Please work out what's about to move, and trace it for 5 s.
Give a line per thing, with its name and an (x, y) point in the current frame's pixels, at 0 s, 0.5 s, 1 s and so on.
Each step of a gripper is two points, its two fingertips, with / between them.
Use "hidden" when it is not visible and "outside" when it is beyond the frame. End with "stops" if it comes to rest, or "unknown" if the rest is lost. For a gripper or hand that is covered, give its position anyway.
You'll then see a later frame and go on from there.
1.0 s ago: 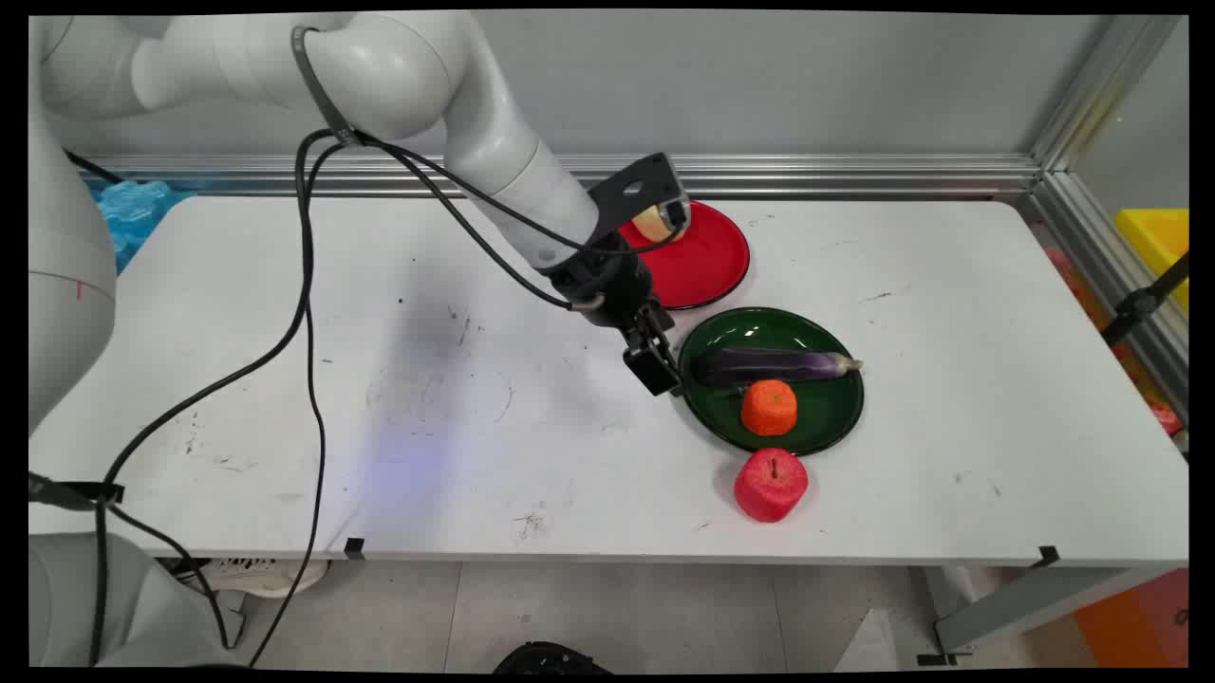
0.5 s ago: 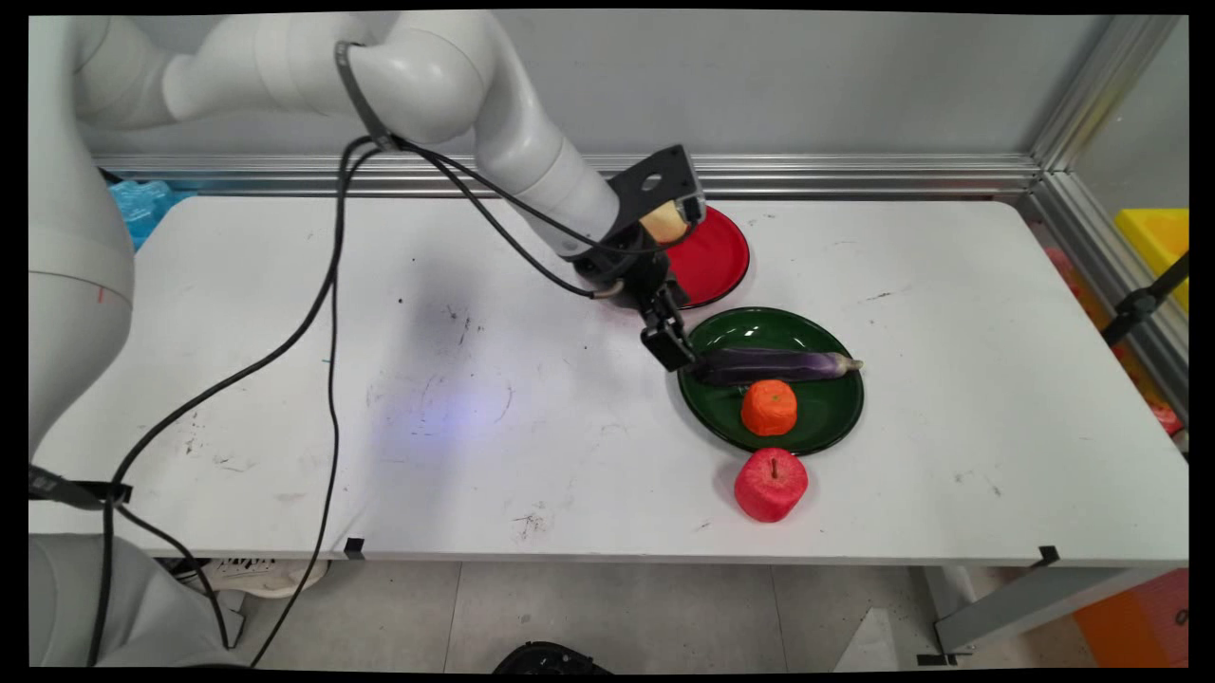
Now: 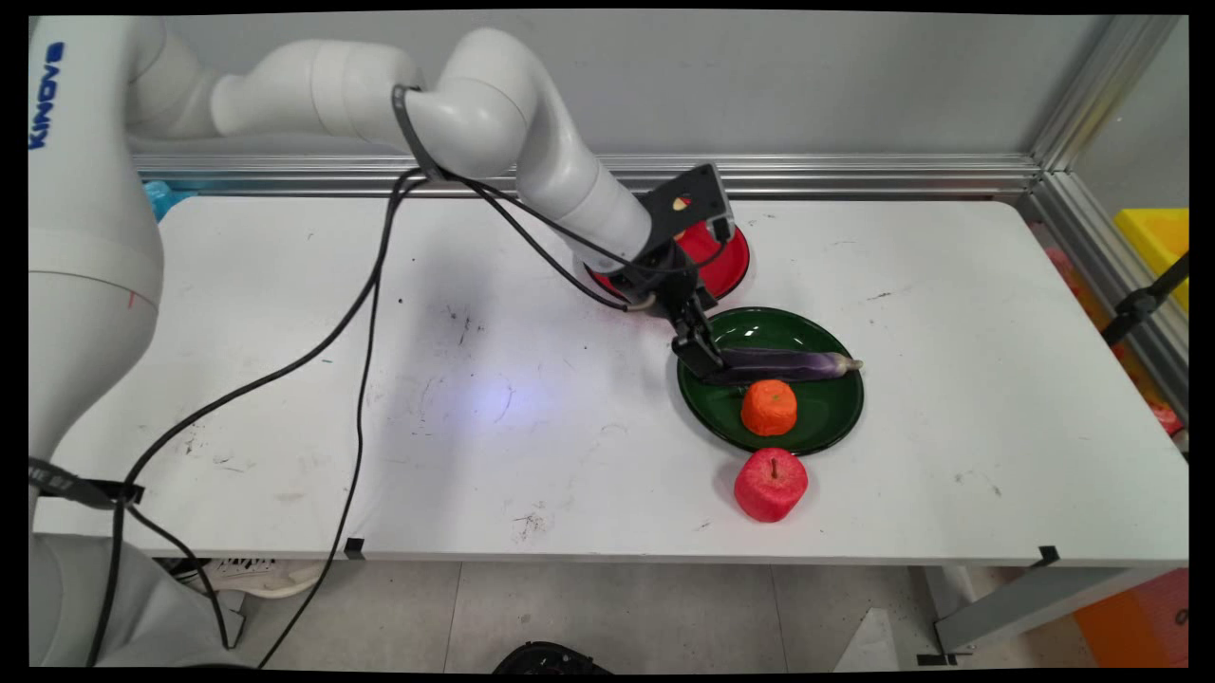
purple eggplant: (771, 366) (771, 366) (771, 366) (774, 368) (779, 351) (753, 312) (702, 268) (678, 237) (671, 231) (670, 239) (668, 259)
black robot gripper: (704, 376)/(721, 366) (715, 393)/(732, 379) (717, 395)/(734, 377) (718, 389)/(733, 374) (720, 367)/(734, 355) (697, 328)/(711, 316) (650, 281)/(664, 270) (628, 252)/(641, 241) (623, 247)/(636, 235) (623, 254)/(636, 242) (624, 272)/(639, 258)

